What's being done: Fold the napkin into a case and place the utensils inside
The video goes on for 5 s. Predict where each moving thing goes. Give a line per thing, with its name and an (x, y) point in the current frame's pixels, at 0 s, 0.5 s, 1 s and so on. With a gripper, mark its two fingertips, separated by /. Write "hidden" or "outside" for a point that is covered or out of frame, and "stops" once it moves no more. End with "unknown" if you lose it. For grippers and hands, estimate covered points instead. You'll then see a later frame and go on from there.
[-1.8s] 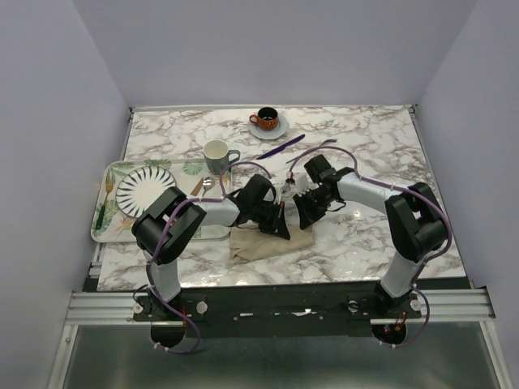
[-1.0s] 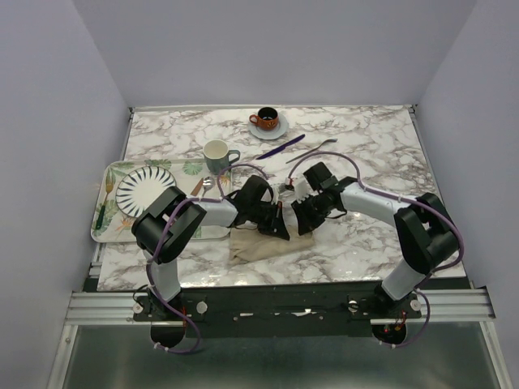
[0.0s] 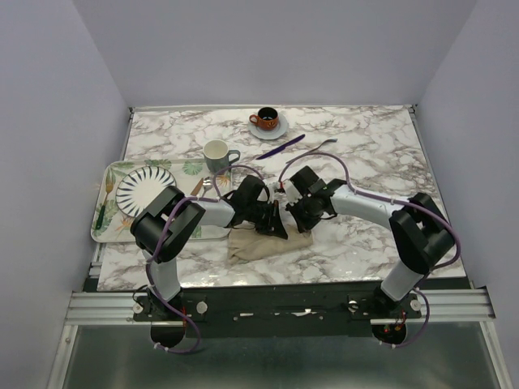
beige cloth napkin: (269, 242) (270, 241) (271, 240) (274, 237) (276, 234) (278, 233) (278, 233) (278, 233) (279, 232) stops
robot's left gripper: (287, 237)/(287, 237) (287, 236)/(287, 236) (290, 232)/(290, 232) (292, 231)/(292, 231) (298, 224)/(298, 224) (298, 226)/(298, 226) (298, 226)/(298, 226) (298, 226)/(298, 226) (300, 224)/(300, 224) stops
robot's right gripper: (301, 229)/(301, 229) (302, 226)/(302, 226) (301, 228)/(301, 228) (301, 227)/(301, 227) (300, 227)/(300, 227) (305, 226)/(305, 226) (305, 220)/(308, 218) stops

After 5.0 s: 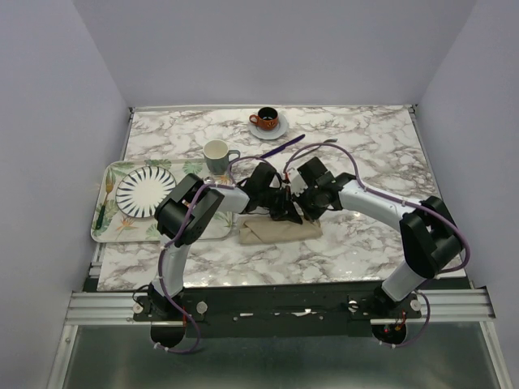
robot's left gripper: (302, 221)/(302, 221) (299, 220)/(301, 219) (275, 218)/(280, 217) (269, 225)/(275, 225) (268, 221)/(273, 223) (263, 231)/(268, 232) (269, 231)/(269, 231) (269, 224)/(269, 224) stops
robot's right gripper: (306, 218)/(306, 218) (306, 220)/(306, 220) (306, 220)/(306, 220) (306, 220)/(306, 220) (306, 220)/(306, 220) (306, 220)/(306, 220) (306, 220)/(306, 220) (306, 218)/(306, 218) (305, 210)/(307, 208) (296, 216)/(296, 216) (296, 224)/(296, 224)

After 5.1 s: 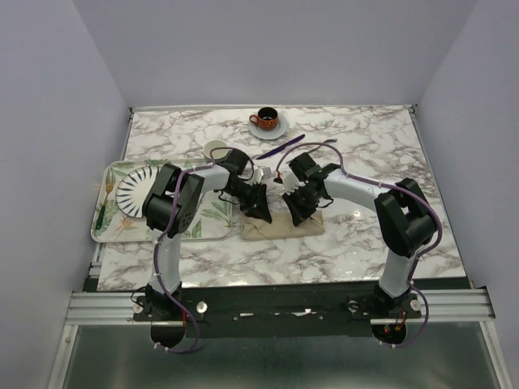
robot's left gripper: (268, 221)/(271, 220) (265, 203)/(265, 203) (279, 230)/(279, 230) (278, 230)/(278, 230) stops
robot's right gripper: (296, 224)/(296, 224) (297, 223)/(297, 223) (297, 223)/(297, 223) (300, 215)/(303, 213) (310, 214)/(312, 212) (308, 218)/(312, 215) (292, 210)/(296, 202) (291, 215)/(292, 205) (292, 216)/(292, 207) stops

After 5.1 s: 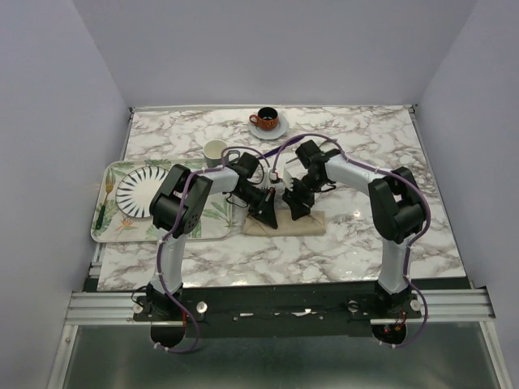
beige cloth napkin: (285, 223) (285, 222) (288, 209) (295, 179) (298, 177) (292, 199) (287, 210) (286, 212) (285, 213) (288, 213) (293, 212)
robot's left gripper: (277, 226)/(277, 226) (277, 225)/(277, 225) (266, 203)/(271, 204) (248, 183)/(255, 184) (239, 184)/(245, 186) (235, 193)/(241, 194) (235, 190)/(240, 192) (255, 198)/(259, 200) (254, 211)/(257, 213) (264, 193)/(269, 197) (252, 194)/(257, 198)
robot's right gripper: (292, 219)/(293, 209) (293, 215)/(293, 215) (296, 208)/(296, 208) (312, 176)/(312, 176) (314, 180)/(314, 180) (300, 203)/(300, 203) (287, 229)/(291, 204) (311, 217)/(321, 200) (313, 240)/(318, 229) (315, 233)/(324, 219) (313, 231)/(320, 222)

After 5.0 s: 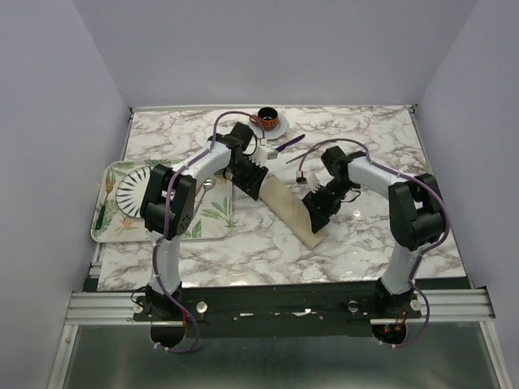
beige cloth napkin: (293, 211) (281, 225) stops
purple knife: (281, 148) (281, 148) (281, 148) (281, 148) (281, 148) (281, 148) (281, 148) (279, 150) (274, 160) (268, 167) (267, 168)
robot's left gripper: (252, 194)/(257, 199) (238, 196)/(244, 199) (245, 191)/(250, 195) (246, 164)/(252, 169) (236, 167)/(242, 171) (267, 139)/(275, 143) (266, 149)/(274, 153) (269, 154)/(270, 155) (264, 170)/(264, 170) (259, 175)/(259, 175) (259, 170)/(264, 173)
robot's right gripper: (313, 231)/(320, 222) (295, 264)/(297, 255) (301, 213)/(308, 203) (310, 132)/(326, 121) (301, 126)/(319, 120) (308, 141)/(328, 135) (327, 148)/(349, 143) (329, 149)/(350, 144) (330, 149)/(351, 144) (325, 150)/(345, 144) (323, 156)/(341, 149)

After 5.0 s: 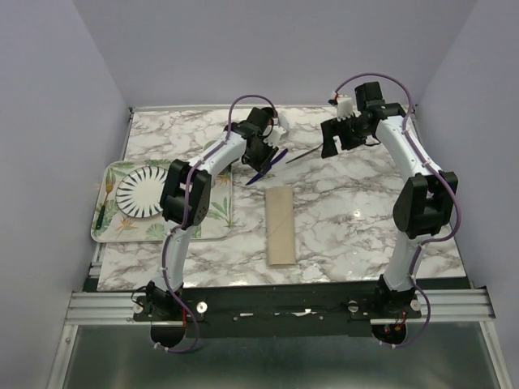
purple knife: (267, 168) (267, 168) (266, 167) (266, 166) (266, 162) (271, 164) (280, 169) (290, 176) (300, 184) (302, 186) (307, 182)
robot's left gripper: (259, 169)/(264, 173) (268, 150)/(275, 154) (271, 163)/(273, 165) (272, 164)/(272, 164) (272, 154)/(272, 154) (276, 164)/(276, 164) (288, 162)/(288, 162) (300, 170)/(300, 170) (309, 176)/(309, 176) (288, 165)/(302, 176) (293, 176)/(303, 190)
robot's right gripper: (323, 156)/(341, 149) (323, 162)/(341, 154) (324, 162)/(342, 155) (324, 162)/(342, 154) (318, 157)/(335, 150) (310, 156)/(323, 159) (305, 155)/(312, 169) (304, 155)/(309, 169) (306, 168)/(306, 168) (308, 167)/(308, 167) (313, 158)/(313, 158)

